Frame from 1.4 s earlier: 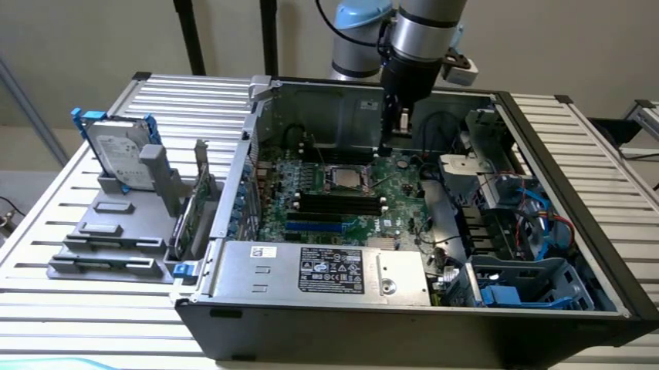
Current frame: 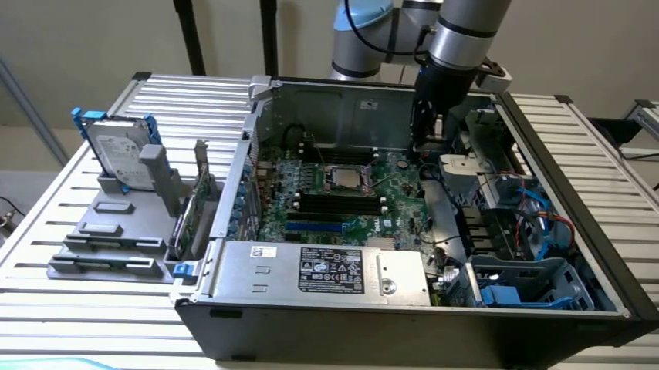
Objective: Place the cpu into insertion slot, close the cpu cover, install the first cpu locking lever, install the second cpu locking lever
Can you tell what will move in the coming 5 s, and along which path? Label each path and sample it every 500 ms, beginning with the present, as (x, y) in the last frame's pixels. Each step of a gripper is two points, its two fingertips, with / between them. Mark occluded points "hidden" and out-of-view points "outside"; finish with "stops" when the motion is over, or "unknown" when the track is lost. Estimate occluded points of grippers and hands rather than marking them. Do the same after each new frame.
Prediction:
metal cpu locking lever: (383, 180) (383, 180) (383, 180) (383, 180) (380, 178) (374, 174) (369, 171) (365, 170) (362, 172) (358, 173) (355, 175)
gripper: (413, 160)/(413, 160) (412, 164)/(412, 164) (411, 168)/(411, 168) (404, 172)/(404, 171) (397, 171)/(397, 171) (390, 171)/(390, 171) (382, 171)/(382, 170) (372, 170)/(372, 170) (362, 170)/(362, 170) (354, 169)/(354, 169) (345, 170)/(345, 169)

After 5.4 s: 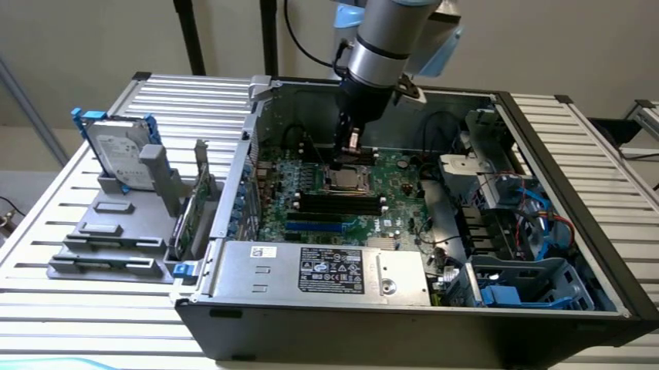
metal cpu locking lever: (352, 178) (350, 181) (349, 185) (347, 188) stops
gripper: (337, 170)/(337, 170) (330, 171)/(330, 171) (329, 175)/(329, 175) (328, 177)/(328, 177) (328, 178)/(328, 178) (327, 180)/(327, 180) (327, 182)/(327, 181) (327, 178)/(327, 178) (323, 175)/(323, 175) (313, 175)/(313, 175) (308, 176)/(308, 175)

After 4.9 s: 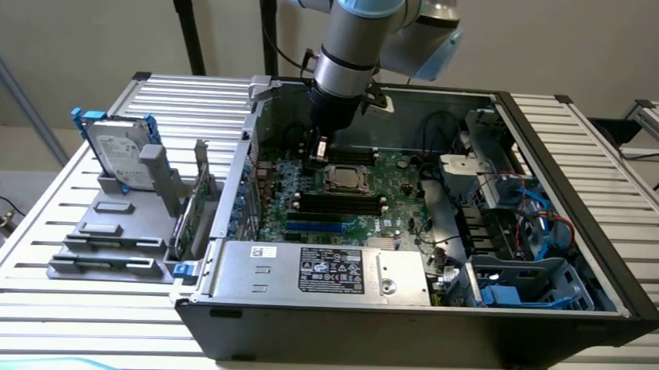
gripper: (308, 176)/(308, 175) (308, 176)/(308, 175) (308, 176)/(308, 175) (308, 176)/(308, 175) (308, 176)/(308, 176) (307, 175)/(307, 175) (305, 173)/(305, 173) (303, 169)/(303, 169) (302, 166)/(302, 166) (299, 165)/(299, 165) (297, 163)/(297, 163)

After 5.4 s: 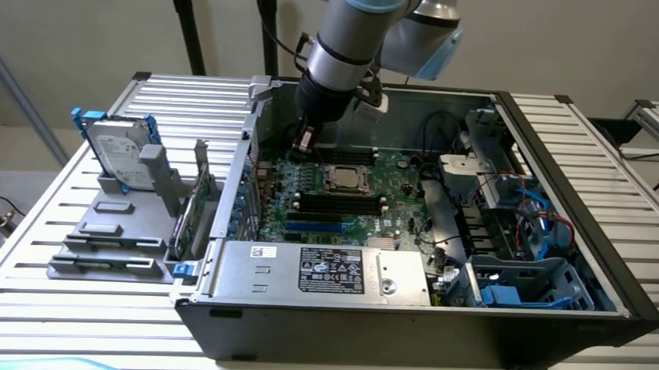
gripper: (297, 162)/(297, 162) (297, 161)/(297, 160) (297, 159)/(297, 159) (297, 158)/(298, 158) (298, 157)/(298, 157) (298, 155)/(298, 155) (298, 153)/(298, 152) (299, 150)/(299, 150) (299, 148)/(299, 148) stops

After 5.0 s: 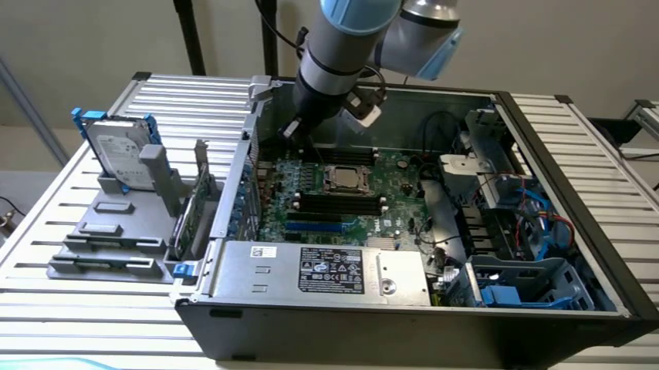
metal cpu locking lever: (318, 153) (318, 153) (318, 153) (319, 153) (320, 151) (324, 150) (330, 151) (336, 152) stops
gripper: (301, 144)/(301, 144) (303, 142)/(303, 142) (304, 141)/(304, 141) (305, 141)/(306, 141) (309, 140)/(309, 140) (314, 140)/(315, 140) (323, 139)/(323, 139) (332, 140)/(332, 140) (333, 142)/(333, 142) stops

